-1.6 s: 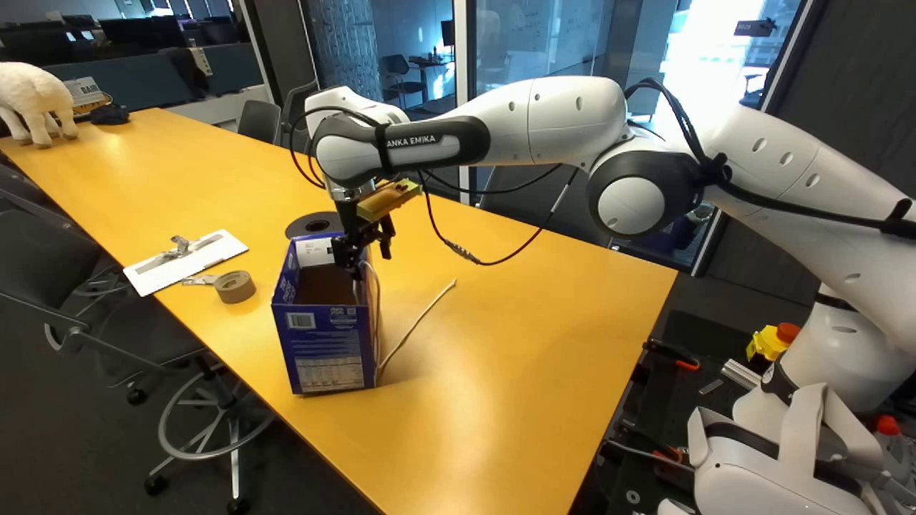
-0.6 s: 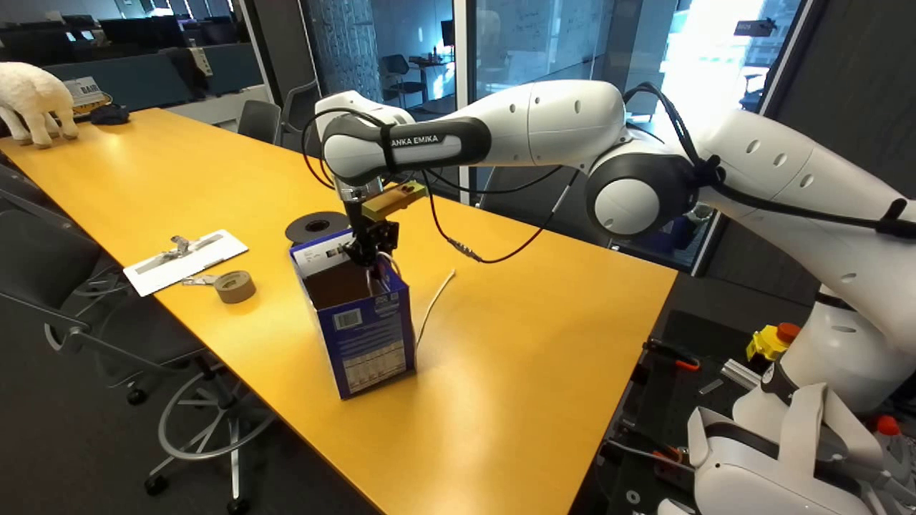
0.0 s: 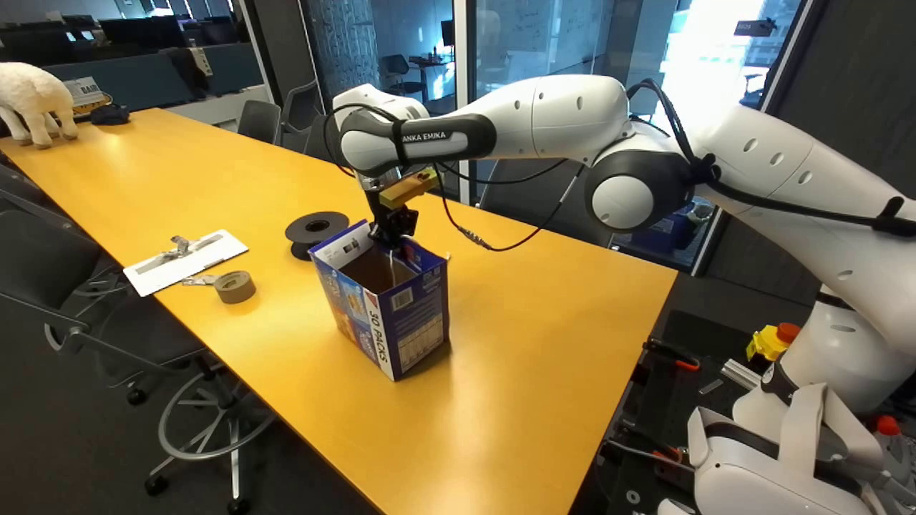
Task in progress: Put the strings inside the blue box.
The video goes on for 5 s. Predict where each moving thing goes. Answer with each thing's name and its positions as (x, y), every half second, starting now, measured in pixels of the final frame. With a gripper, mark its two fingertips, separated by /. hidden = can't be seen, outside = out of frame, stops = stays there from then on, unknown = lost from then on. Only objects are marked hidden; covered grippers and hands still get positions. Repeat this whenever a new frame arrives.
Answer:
blue cardboard box: (384, 298) (397, 291) (410, 284) (424, 278) (445, 284) (475, 306) (510, 324) (537, 327) (520, 302) (512, 301) (508, 300)
white string: (406, 283) (418, 278) (430, 273) (447, 270) (473, 278) (511, 300) (543, 318) (566, 316) (554, 295) (548, 295) (545, 297)
gripper: (408, 256)/(405, 258) (426, 244)/(425, 246) (438, 249)/(436, 250) (454, 249)/(451, 250) (477, 258)/(474, 258) (511, 275)/(508, 275) (564, 304)/(560, 305) (573, 293)/(570, 294) (554, 277)/(552, 277) (544, 277)/(541, 277) (555, 270)/(529, 273)

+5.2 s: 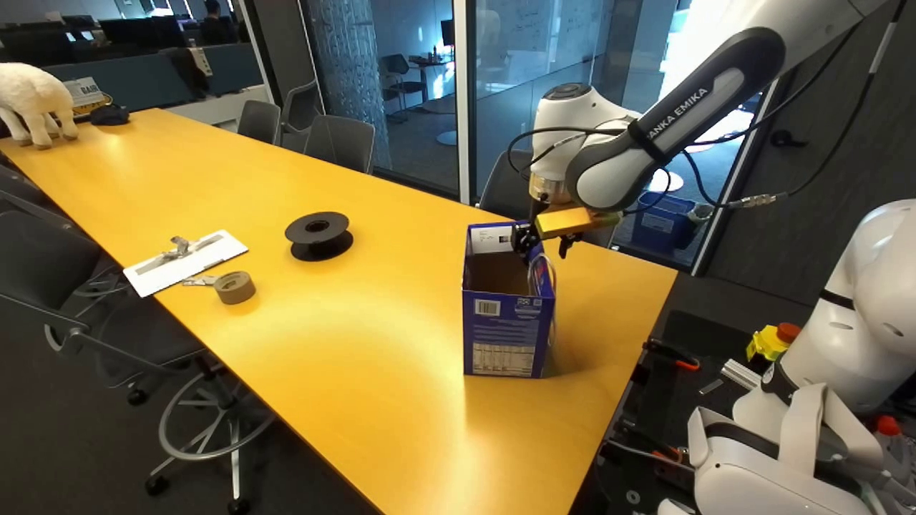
blue cardboard box: (508, 300) (508, 300) (508, 300) (508, 300) (508, 300) (506, 300) (494, 299) stops
white string: (545, 299) (545, 299) (545, 299) (545, 299) (545, 299) (543, 299) (534, 300) (531, 300) (533, 303) (532, 301) (531, 277)
gripper: (560, 255)/(527, 262) (572, 230)/(539, 243) (609, 241)/(581, 258) (606, 266)/(589, 285) (591, 298)/(578, 318) (570, 312)/(559, 333) (552, 316)/(540, 341) (549, 320)/(537, 342) (543, 329)/(539, 338) (539, 326)/(538, 328) (543, 267)/(542, 268)

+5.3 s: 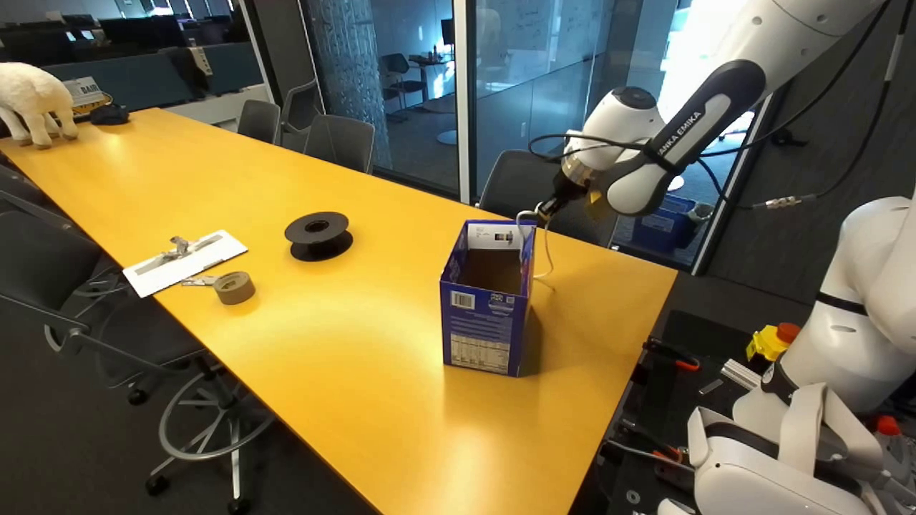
white string: (531, 256) (512, 213) (489, 186) (470, 168) (476, 157) (468, 159) (474, 169) (474, 193) (476, 231) (479, 272) hidden
gripper: (543, 223)/(542, 224) (527, 132)/(525, 133) (491, 91)/(489, 92) (474, 33)/(472, 34) outside outside/(476, 0) (481, 34)/(479, 36) (479, 87)/(477, 88) (485, 125)/(483, 126) (495, 136)/(482, 142) (517, 139)/(484, 159)

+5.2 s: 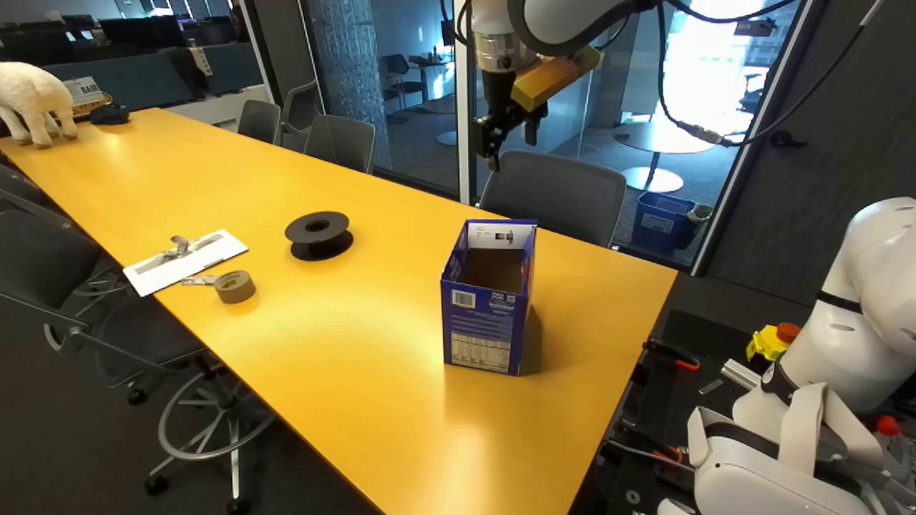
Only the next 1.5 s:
gripper: (529, 142)/(496, 167) (582, 114)/(557, 137) (637, 134)/(618, 159) (666, 150)/(650, 175)

